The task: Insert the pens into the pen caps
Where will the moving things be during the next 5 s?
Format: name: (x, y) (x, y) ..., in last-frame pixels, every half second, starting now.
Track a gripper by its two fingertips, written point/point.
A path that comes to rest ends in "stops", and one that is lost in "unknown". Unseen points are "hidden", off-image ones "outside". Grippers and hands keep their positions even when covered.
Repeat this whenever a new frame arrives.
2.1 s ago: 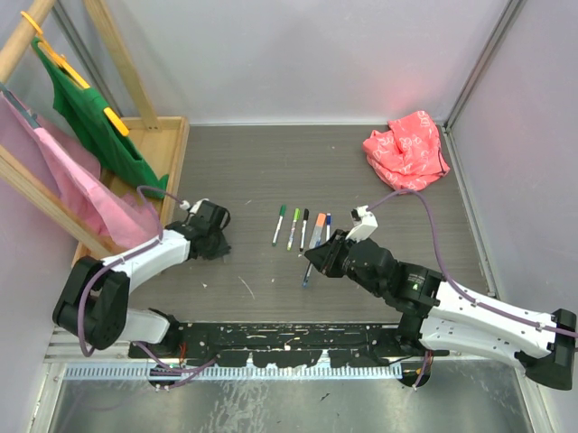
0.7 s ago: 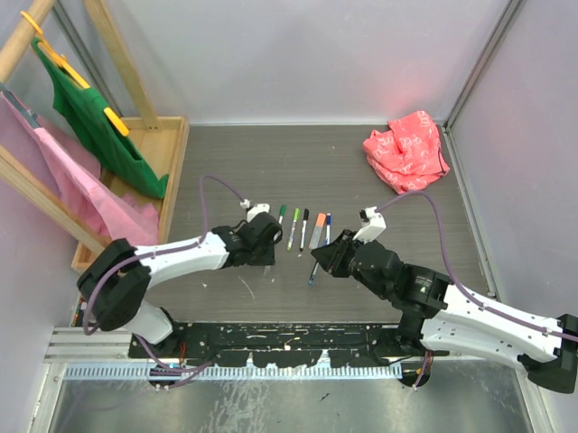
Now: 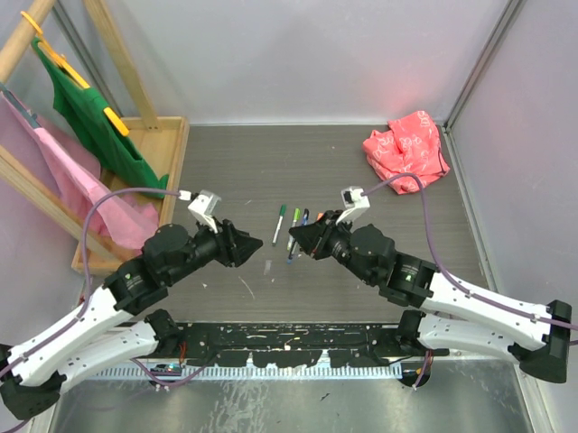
blue pen: (295, 242) (279, 240) (265, 238) (264, 237) (245, 236) (209, 242) (197, 245) (191, 247) stops
robot's left gripper: (250, 235)/(261, 240) (259, 236)/(269, 244) (264, 236)/(274, 244) (270, 237)/(271, 238) (250, 237)/(251, 238) (215, 245)/(216, 246) (198, 250)/(199, 250) stops
robot's right gripper: (292, 229)/(295, 229) (268, 231)/(271, 230) (257, 229)/(260, 229) (257, 227)/(260, 226) (272, 222)/(286, 221) (278, 240)/(295, 241) (266, 254)/(281, 255) (261, 260)/(274, 260) (264, 264)/(275, 264) (266, 266)/(275, 266) (268, 266)/(273, 265)

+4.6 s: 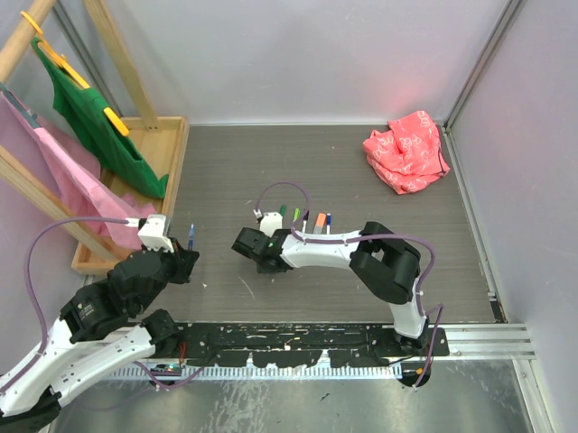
blue pen: (190, 248) (194, 251) (211, 252) (243, 246) (261, 245) (275, 262) (280, 259) (279, 258) (278, 256) stops
clear pen cap: hidden hidden (290, 244) (312, 241) (314, 216) (314, 212) (297, 218) (293, 219) (289, 223) stops
robot's left gripper: (195, 252)/(196, 252) (197, 253)/(199, 253) (218, 252)/(219, 252) (251, 248)/(252, 249) (269, 248)/(270, 249) (281, 264)/(282, 265) (284, 262)/(285, 263) (284, 260)/(285, 261) (283, 259)/(284, 260) (282, 256)/(283, 257) (281, 251)/(283, 252)
robot's right gripper: (268, 266)/(274, 266) (272, 267)/(277, 266) (282, 245)/(287, 244) (308, 226)/(313, 226) (313, 214)/(315, 214) (312, 210)/(314, 210) (296, 217)/(299, 216) (292, 219)/(294, 218) (289, 221)/(290, 220) (287, 222)/(288, 221) (283, 222)/(284, 220)

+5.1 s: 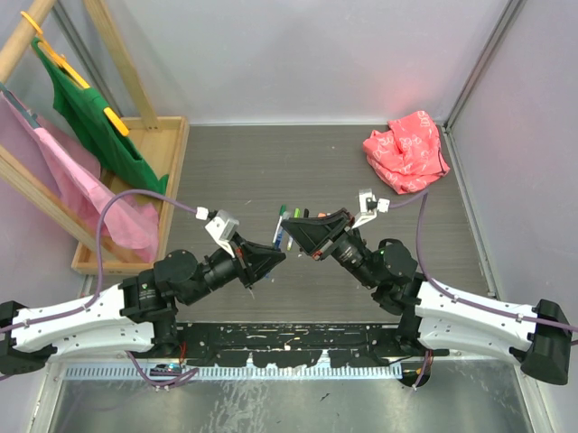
blue pen: (276, 252) (275, 250) (270, 237) (270, 242) (275, 254) (279, 255) (281, 253) (278, 257) (267, 271) (254, 287) (262, 283)
clear pen cap: (284, 222) (283, 221) (274, 208) (275, 213) (283, 226) (289, 227) (292, 226) (293, 234) (285, 253) (273, 273) (281, 268)
robot's left gripper: (281, 249)/(283, 250) (281, 248)/(282, 249) (277, 234)/(278, 235) (278, 244)/(279, 245) (283, 257)/(284, 258) (286, 257)/(287, 259) (287, 255)/(288, 256) (285, 254)/(286, 256) (277, 267)/(277, 269) (254, 290)/(254, 292) (266, 285)/(266, 286)
robot's right gripper: (282, 222)/(284, 220) (280, 223)/(282, 220) (280, 244)/(283, 235) (294, 220)/(303, 208) (276, 212)/(288, 202) (276, 216)/(281, 212) (276, 218)/(279, 215) (275, 224)/(277, 221) (272, 241)/(275, 239) (258, 268)/(262, 267) (270, 263)/(274, 262)

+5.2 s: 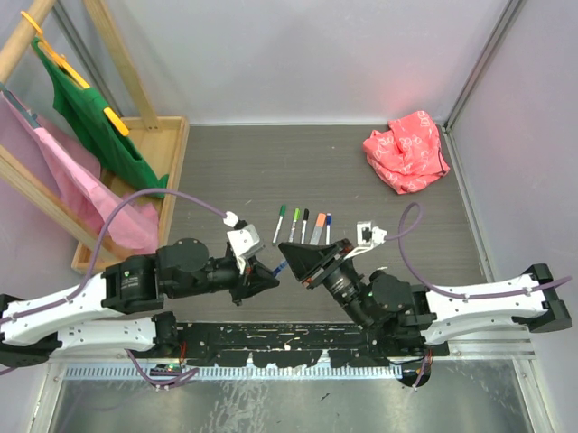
blue pen: (271, 275) (283, 262) (272, 252) (273, 258) (276, 266) (278, 267) (279, 268) (276, 270) (276, 257) (269, 246) (251, 239)
clear pen cap: (290, 259) (296, 239) (279, 225) (281, 232) (287, 239) (288, 242) (288, 243) (282, 245) (281, 231) (275, 219) (257, 212)
robot's left gripper: (277, 274)/(278, 276) (290, 262)/(290, 263) (280, 251)/(280, 253) (282, 266)/(282, 267) (287, 271)/(287, 272) (287, 273)/(287, 275) (287, 270)/(287, 272) (285, 272)/(286, 274) (288, 266)/(289, 268) (278, 248)/(279, 249) (259, 240)/(260, 241)
robot's right gripper: (278, 249)/(282, 248) (282, 230)/(287, 227) (279, 243)/(293, 229) (292, 248)/(303, 232) (274, 249)/(285, 236) (285, 238)/(291, 232) (282, 241)/(285, 238) (277, 245)/(280, 243) (282, 239)/(287, 235) (286, 245)/(301, 232) (284, 254)/(318, 237)

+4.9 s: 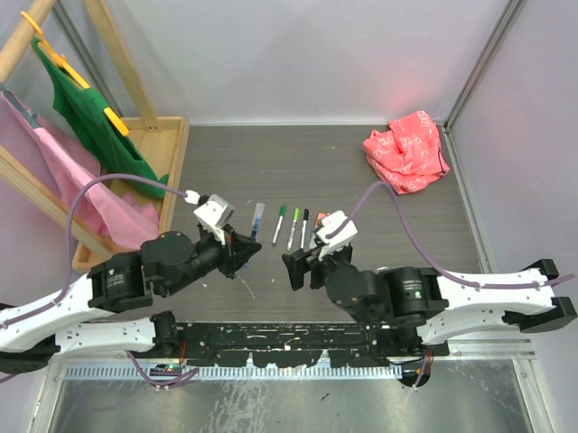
blue pen: (252, 241) (247, 225) (251, 226) (256, 225) (261, 223) stops
clear pen cap: (258, 213) (251, 201) (256, 204) hidden hidden hidden hidden (266, 209) stops
robot's left gripper: (259, 242)/(260, 243) (249, 231)/(250, 231) (252, 231)/(254, 231) (265, 226)/(266, 226) (265, 225)/(266, 225) (262, 227)/(266, 227) (261, 226)/(266, 227) (251, 205)/(263, 206) (228, 201)/(247, 203) (192, 231)/(219, 235) (174, 245)/(205, 247)
robot's right gripper: (285, 253)/(316, 237) (309, 239)/(344, 229) (316, 251)/(348, 241) (317, 260)/(348, 251) (316, 263)/(346, 254) (313, 265)/(343, 255) (312, 265)/(342, 256) (316, 258)/(346, 250) (329, 239)/(362, 231) (342, 234)/(375, 228) (351, 234)/(385, 227)

